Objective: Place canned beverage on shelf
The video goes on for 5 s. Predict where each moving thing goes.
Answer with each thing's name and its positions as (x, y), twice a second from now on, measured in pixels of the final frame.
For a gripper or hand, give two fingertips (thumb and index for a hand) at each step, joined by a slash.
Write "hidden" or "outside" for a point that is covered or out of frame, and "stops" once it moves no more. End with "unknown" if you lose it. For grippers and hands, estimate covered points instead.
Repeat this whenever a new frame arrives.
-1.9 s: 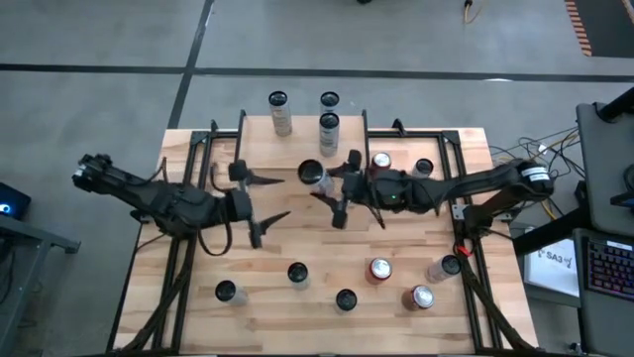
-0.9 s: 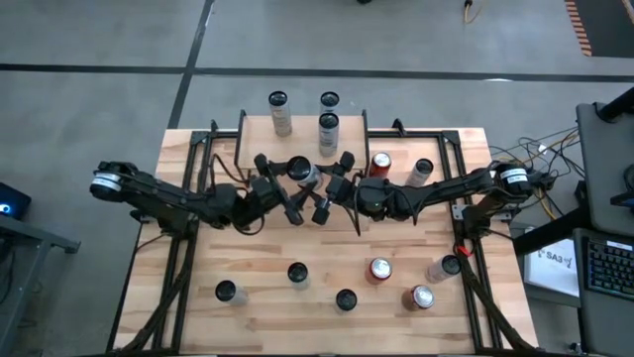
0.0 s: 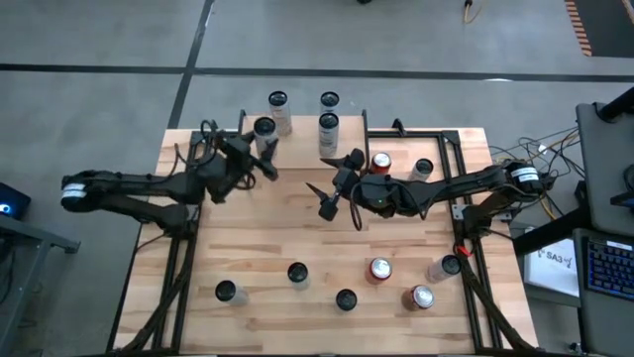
tall silver can with black lid: (266, 137) (258, 127) (254, 121) (253, 120) (252, 125) stops
robot's left gripper: (262, 129)/(276, 138) (253, 121)/(267, 127) (249, 115)/(263, 120) (247, 113)/(262, 119) (245, 113)/(263, 120) (238, 121)/(255, 130) (249, 146)/(259, 156) (255, 142)/(255, 142) (250, 139)/(250, 139) (250, 113)/(250, 113) (249, 108)/(249, 108)
robot's right gripper: (307, 182)/(319, 160) (307, 182)/(319, 161) (307, 183)/(319, 161) (307, 183)/(319, 161) (307, 183)/(319, 162) (312, 182)/(324, 160) (313, 184)/(325, 161) (314, 185)/(326, 163) (316, 187)/(327, 165) (333, 183)/(343, 160) (342, 177)/(347, 166)

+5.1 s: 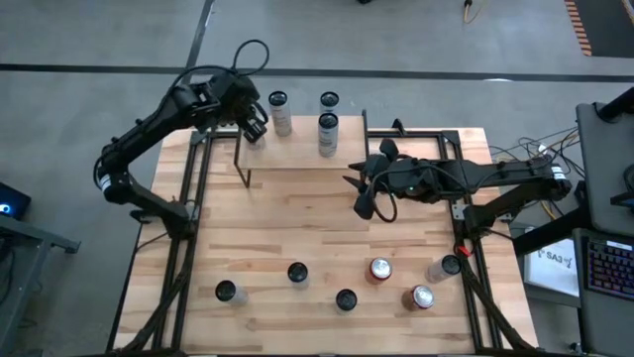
robot's left gripper: (249, 109)/(249, 109) (251, 113)/(251, 113) (249, 117)/(249, 117) (246, 118)/(246, 118) (248, 114)/(248, 114) (250, 115)/(250, 115) (245, 118)/(245, 118) (239, 135)/(239, 135) (234, 121)/(234, 121) (256, 129)/(256, 129) (269, 164)/(269, 164)
robot's right gripper: (343, 176)/(347, 168) (345, 174)/(346, 171) (345, 174)/(346, 172) (345, 174)/(346, 172) (345, 174)/(346, 172) (345, 174)/(346, 172) (345, 174)/(346, 172) (345, 174)/(346, 172) (345, 174)/(346, 172) (366, 161)/(367, 159) (396, 148)/(398, 147)

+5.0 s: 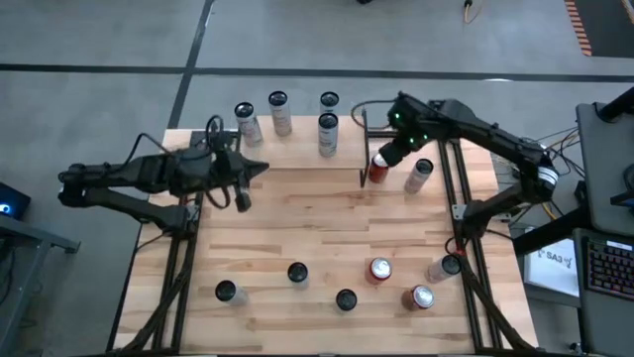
red soda can: (379, 168) (379, 168) (379, 168) (379, 168) (379, 168) (379, 168) (377, 167) (391, 172) (383, 190) (374, 197) (374, 198)
robot's right gripper: (396, 148)/(398, 147) (388, 159)/(395, 152) (396, 167)/(397, 153) (380, 159)/(380, 144) (381, 167)/(381, 150) (380, 169)/(381, 152) (378, 168)/(380, 154) (389, 170)/(391, 158) (378, 188)/(381, 176) (372, 201)/(378, 184) (379, 196)/(381, 174)

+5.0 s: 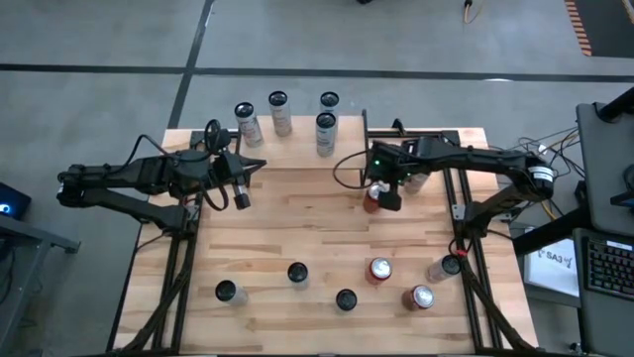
red soda can: (374, 198) (375, 198) (373, 195) (352, 192) (343, 196) (340, 195) (338, 193) (337, 190) (334, 187) (304, 162) (295, 148)
robot's left gripper: (266, 161)/(266, 161) (266, 161)/(266, 161) (280, 176)/(280, 178) (319, 182)/(320, 203) (339, 190)/(342, 213) (340, 182)/(347, 204) (340, 182)/(348, 204) (337, 176)/(347, 202) (334, 174)/(344, 194) (300, 152)/(316, 163) (292, 143)/(308, 151)
robot's right gripper: (379, 196)/(381, 174) (373, 204)/(376, 183) (374, 200)/(377, 183) (354, 203)/(356, 182) (350, 206)/(352, 185) (348, 204)/(351, 183) (345, 202)/(350, 181) (338, 199)/(344, 178) (338, 200)/(347, 173) (349, 185)/(360, 159) (343, 189)/(353, 162)

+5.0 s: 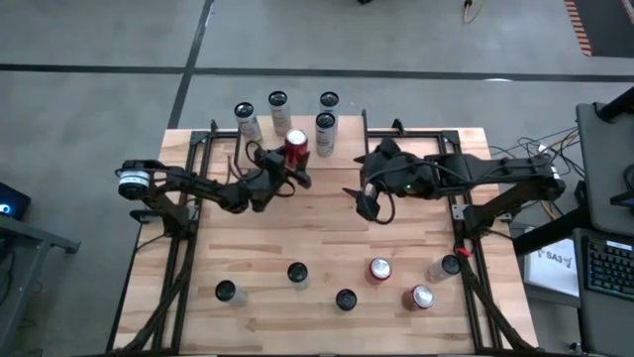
human hand: outside outside outside outside outside outside outside outside outside (95, 80)/(103, 85) (98, 139)/(107, 143)
robot's left gripper: (292, 143)/(308, 151) (289, 143)/(305, 151) (289, 144)/(307, 152) (290, 142)/(310, 151) (291, 138)/(311, 148) (290, 134)/(311, 143) (287, 130)/(308, 140) (285, 126)/(306, 137) (294, 164)/(305, 185) (293, 167)/(294, 168) (303, 155)/(303, 155)

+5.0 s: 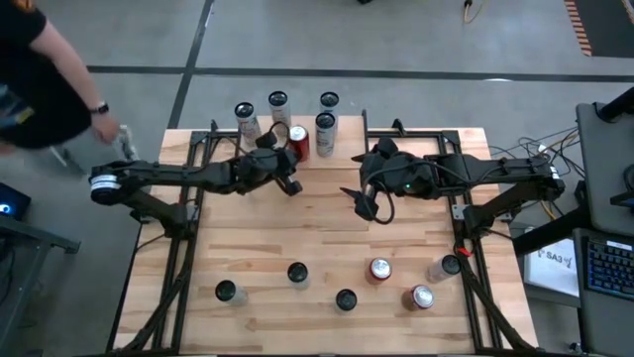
red soda can: (298, 143) (298, 143) (299, 140) (300, 135) (300, 134) (302, 130) (304, 124) (306, 120) (306, 118) stops
human hand: (98, 139)/(107, 143) (54, 240)/(64, 247) outside outside outside outside outside outside outside outside outside
robot's left gripper: (303, 155)/(303, 155) (292, 142)/(292, 142) (299, 134)/(299, 134) (300, 124)/(300, 125) (283, 139)/(283, 139) (292, 137)/(292, 137) (300, 131)/(300, 131) (301, 122)/(301, 122) stops

